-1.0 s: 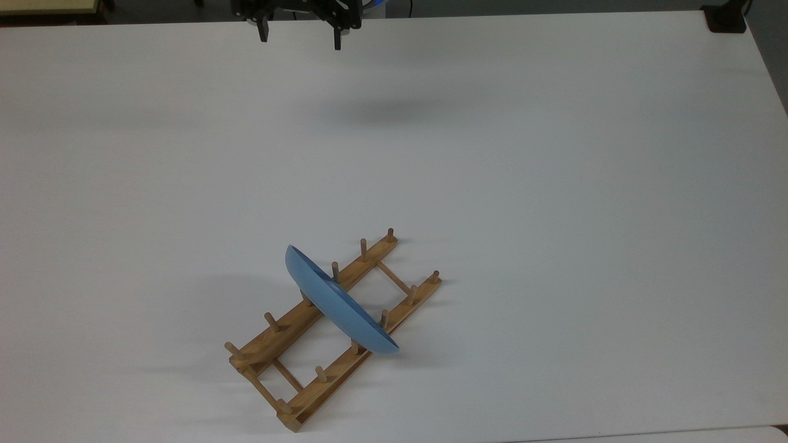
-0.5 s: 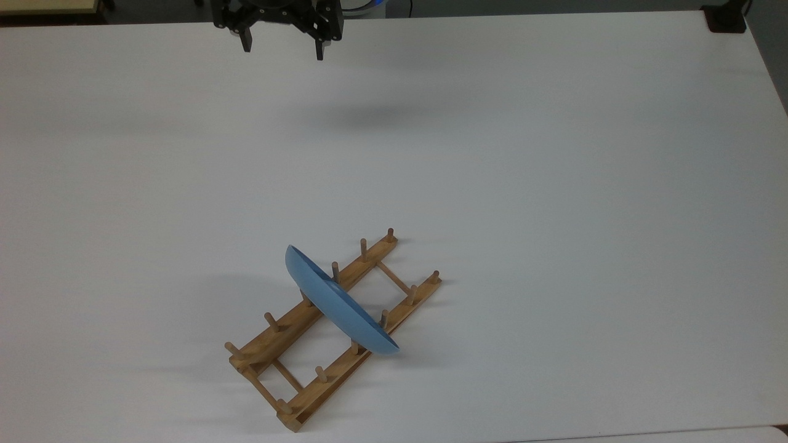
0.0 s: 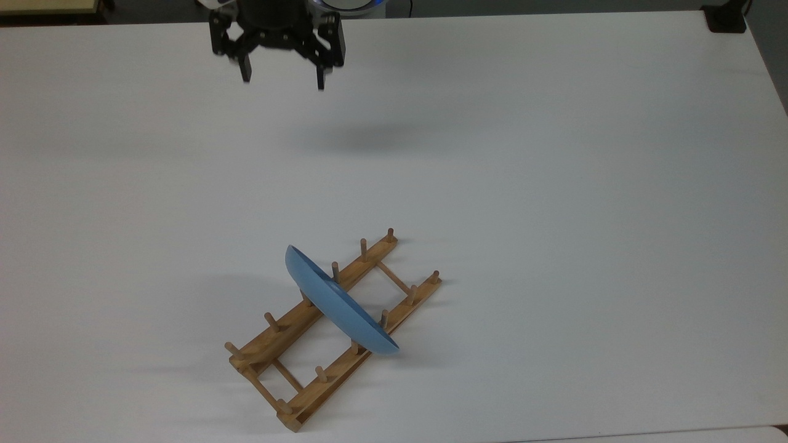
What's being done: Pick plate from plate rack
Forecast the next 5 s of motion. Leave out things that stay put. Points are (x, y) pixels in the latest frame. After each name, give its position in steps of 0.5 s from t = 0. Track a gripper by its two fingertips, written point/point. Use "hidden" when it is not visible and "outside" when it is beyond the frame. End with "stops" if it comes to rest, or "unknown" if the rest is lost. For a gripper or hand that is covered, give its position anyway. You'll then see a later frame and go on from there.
blue plate: (341, 302) (341, 302) (341, 302) (341, 302) (341, 302) (337, 299) (329, 282) (349, 244) (384, 190) (403, 139) (403, 124)
gripper: (251, 80)/(319, 86) (238, 153)/(308, 163) (257, 219)/(303, 231) (273, 240)/(307, 250) (281, 253)/(294, 256) (276, 254)/(280, 255) (245, 229)/(249, 230) (277, 201)/(280, 203) (318, 155)/(321, 155) (343, 138)/(345, 137) (353, 141)/(355, 140)

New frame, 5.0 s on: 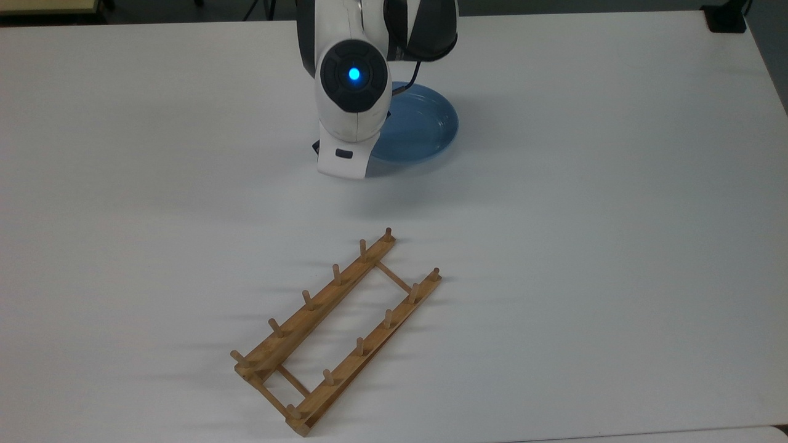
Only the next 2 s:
gripper: (353, 142)/(355, 140) (337, 150)/(361, 134) (296, 137)/(352, 125) (279, 67)/(346, 78) unknown

